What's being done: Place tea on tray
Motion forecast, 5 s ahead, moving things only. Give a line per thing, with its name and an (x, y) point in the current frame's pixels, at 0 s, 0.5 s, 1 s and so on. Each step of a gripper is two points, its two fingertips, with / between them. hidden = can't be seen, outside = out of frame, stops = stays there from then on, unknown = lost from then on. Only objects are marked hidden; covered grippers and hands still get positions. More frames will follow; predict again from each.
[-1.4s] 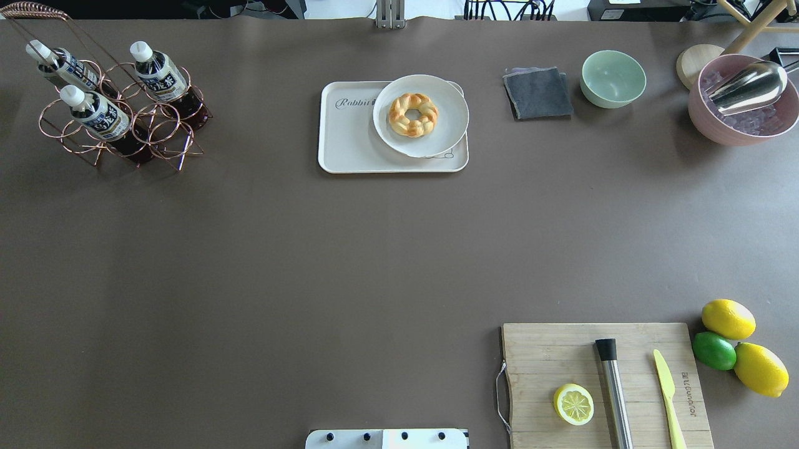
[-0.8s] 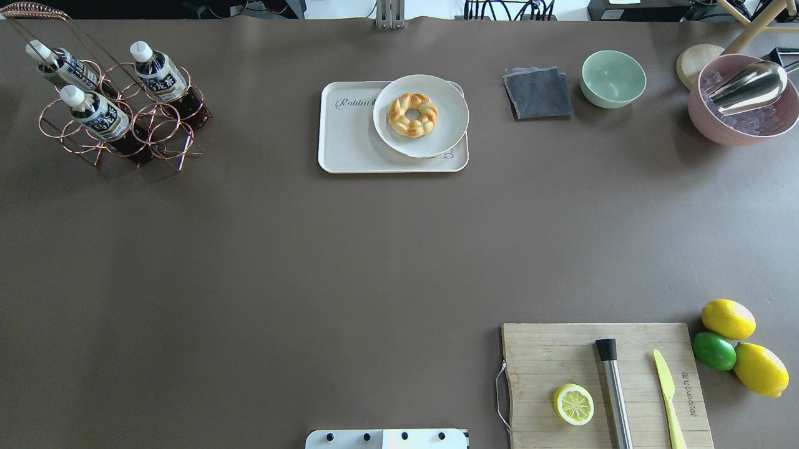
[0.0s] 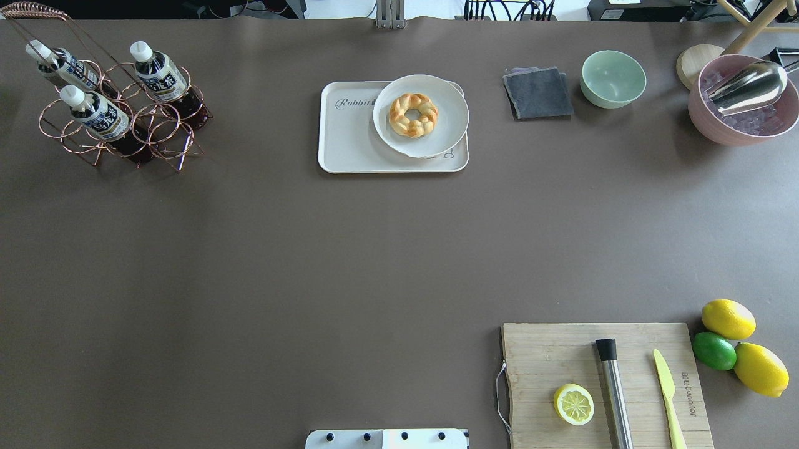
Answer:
tea bottle with white cap: (107, 125) (107, 125) (107, 125) (107, 125) (107, 125) (106, 123) (103, 118) (109, 119) (174, 158) (239, 197) (288, 226)
tea bottle with white cap: (74, 76) (74, 76) (74, 76) (74, 76) (74, 76) (74, 77) (73, 82) (73, 87) (74, 90) (75, 93) (76, 96)
robot's left gripper: outside outside outside/(16, 98) (18, 75)/(72, 87) (46, 75)/(96, 87) (65, 89)/(99, 96) (74, 98)/(94, 103) (48, 69)/(66, 72) (18, 20)/(38, 22) (140, 113)/(161, 114) (279, 204)/(303, 204)
robot's right gripper: outside (798, 172)/outside (791, 177)/outside (786, 178)/outside (785, 178)/outside (785, 177)/outside (785, 177)/outside (784, 173)/outside (782, 170)/outside (779, 169)/outside (774, 170)/outside

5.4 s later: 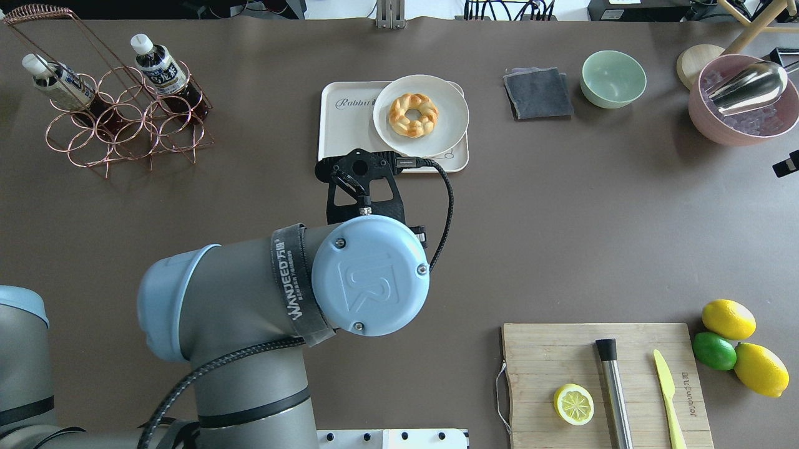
tea bottle with white cap: hidden hidden hidden (381, 282) (381, 282) (381, 282) (381, 282) (381, 282) (381, 282) (379, 279) (393, 233)
robot's left gripper: (356, 238)/(378, 236) (367, 256)/(399, 253) (358, 252)/(415, 248) (343, 204)/(401, 206) (255, 152)/(313, 162) (150, 115)/(205, 131) (79, 104)/(132, 123) (70, 102)/(124, 122) (72, 101)/(126, 121) (75, 102)/(128, 121) (62, 99)/(116, 118)
robot's right gripper: (776, 171)/outside (776, 171)/outside (766, 158)/outside (736, 144)/(777, 138) (650, 134)/(695, 136) (514, 153)/(564, 165) (401, 215)/(460, 222) (362, 252)/(421, 255) (360, 266)/(412, 266) (370, 265)/(392, 265) (379, 226)/(401, 226)

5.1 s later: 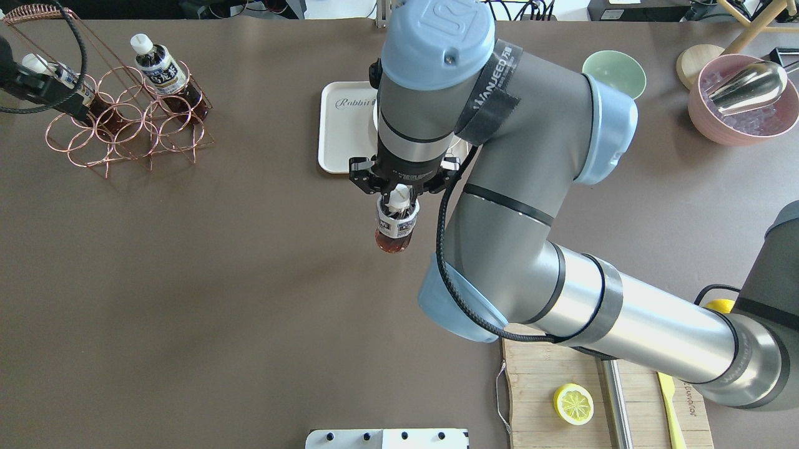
tea bottle with white cap: (397, 221) (361, 151) (342, 102) stops
robot's left gripper: (40, 95)/(92, 114) outside outside outside outside outside outside outside outside outside outside
robot's right gripper: (386, 206)/(408, 206) (350, 117)/(371, 118) (327, 70)/(347, 72) (328, 71)/(347, 73) (327, 72)/(347, 73) (313, 42)/(368, 48) (465, 40)/(518, 39) (688, 69)/(737, 52) outside outside outside

